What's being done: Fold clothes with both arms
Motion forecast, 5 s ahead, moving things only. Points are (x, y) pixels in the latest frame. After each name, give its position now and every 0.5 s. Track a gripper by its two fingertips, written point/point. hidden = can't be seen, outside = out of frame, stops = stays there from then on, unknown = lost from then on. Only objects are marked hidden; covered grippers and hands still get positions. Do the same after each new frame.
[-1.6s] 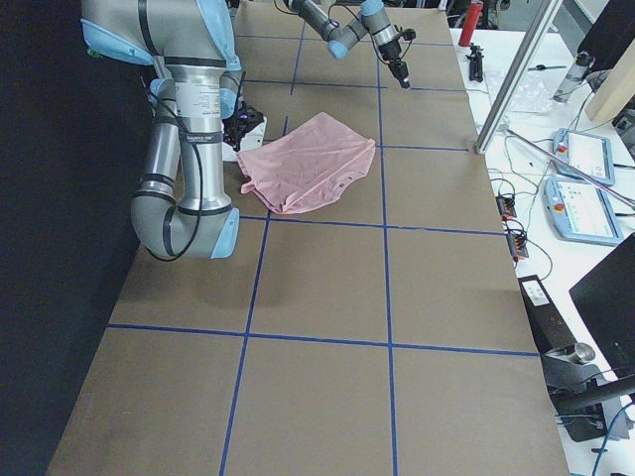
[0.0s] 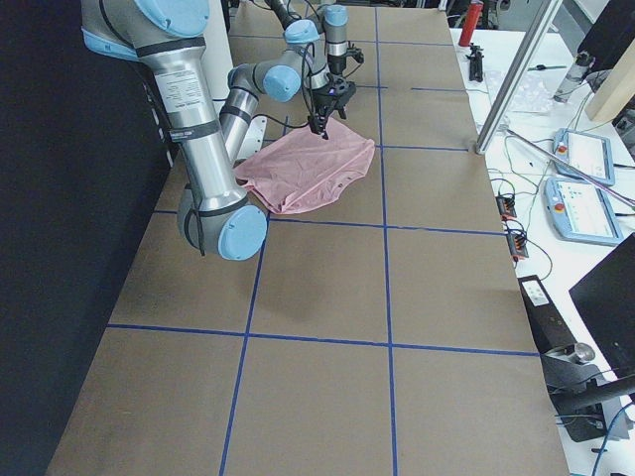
pink shirt: (309, 165) (309, 165) (309, 165) (309, 165) (309, 165) (309, 165) (315, 161) (322, 156) (337, 149) (348, 145) (348, 145)
robot's left gripper: (335, 96)/(340, 102) (329, 108)/(333, 116) (329, 110)/(333, 118) (324, 111)/(327, 119) (318, 112)/(321, 120) (316, 114)/(319, 122) (319, 118)/(320, 118) (334, 111)/(334, 111) (377, 110)/(377, 110) (404, 107)/(407, 110) (390, 89)/(393, 93)
robot's right gripper: (343, 120)/(327, 139) (346, 122)/(330, 141) (346, 125)/(330, 143) (344, 125)/(329, 143) (344, 122)/(330, 141) (343, 122)/(329, 141) (341, 123)/(327, 142) (340, 122)/(326, 141) (337, 120)/(323, 139) (331, 119)/(317, 137) (318, 122)/(305, 140)

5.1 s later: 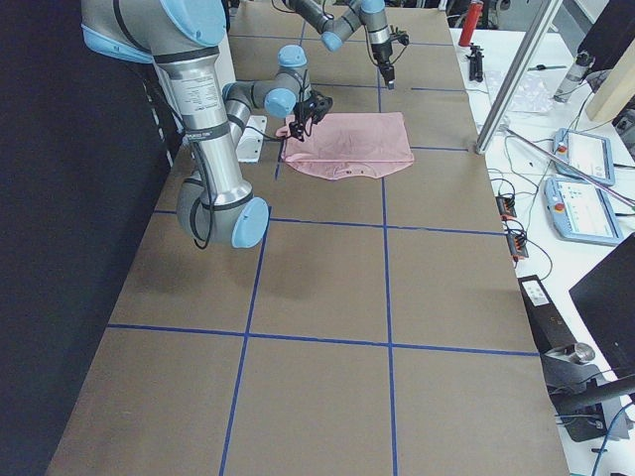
robot's left gripper: (388, 87)/(391, 91) (386, 86)/(389, 90) (386, 87)/(389, 90) (386, 87)/(389, 91) (386, 87)/(389, 90) (386, 87)/(389, 90) (385, 86)/(389, 89) (380, 86)/(384, 88) (339, 99)/(344, 102) (300, 109)/(307, 114) (288, 113)/(294, 119)
robot's right gripper: (314, 126)/(302, 142) (306, 143)/(296, 155) (304, 152)/(294, 164) (302, 155)/(293, 166) (299, 157)/(290, 167) (297, 160)/(291, 166) (295, 159)/(292, 162) (294, 159)/(293, 159) (294, 153)/(294, 153) stops

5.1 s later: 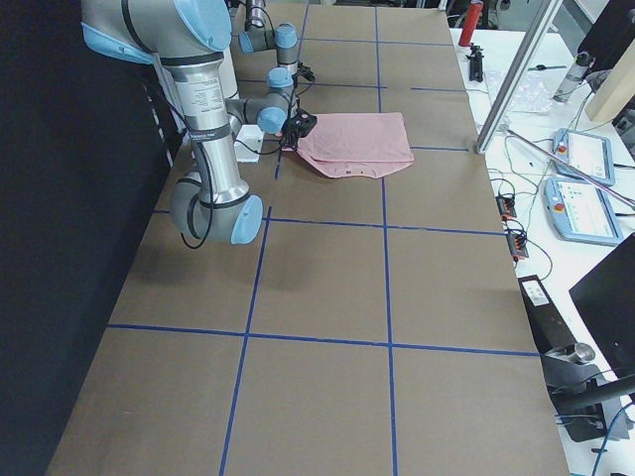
pink shirt: (351, 144) (351, 144) (351, 144) (351, 144) (351, 144) (352, 144) (359, 145) (367, 141) (376, 135) (380, 132) (380, 132)
robot's left gripper: (287, 113)/(293, 119) (285, 115)/(290, 120) (286, 117)/(289, 121) (288, 118)/(288, 118) (288, 94)/(288, 94) (329, 90)/(329, 90) (357, 96)/(357, 96) (375, 104)/(375, 104) (400, 103)/(401, 105) (400, 89)/(406, 95) (397, 55)/(398, 61)
robot's right gripper: (296, 150)/(295, 150) (296, 150)/(296, 150) (297, 150)/(296, 150) (297, 150)/(296, 151) (293, 141)/(292, 142) (330, 136)/(330, 137) (368, 136)/(367, 137) (384, 144)/(384, 145) (408, 155)/(403, 163) (415, 141)/(405, 159) (424, 174)/(416, 197)

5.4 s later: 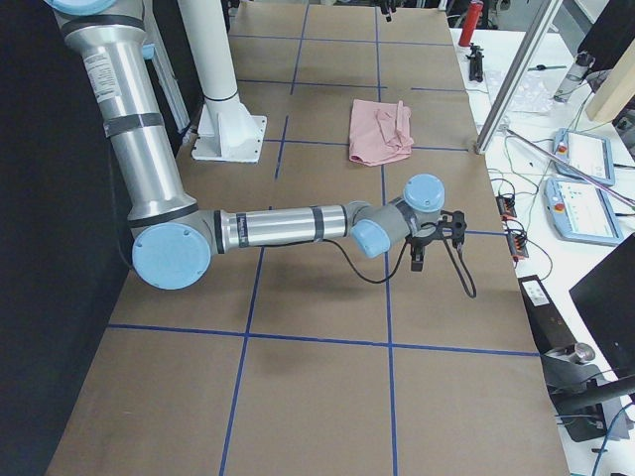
robot's left gripper: (394, 17)/(390, 26) outside outside outside outside/(352, 1) outside outside stops
robot's right gripper: (418, 232)/(417, 261) (407, 284)/(413, 318) (384, 293)/(390, 327) (366, 280)/(371, 312) (357, 277)/(362, 309) (349, 283)/(354, 314) (336, 292)/(339, 324) (332, 295)/(333, 327) (335, 293)/(338, 325) stops

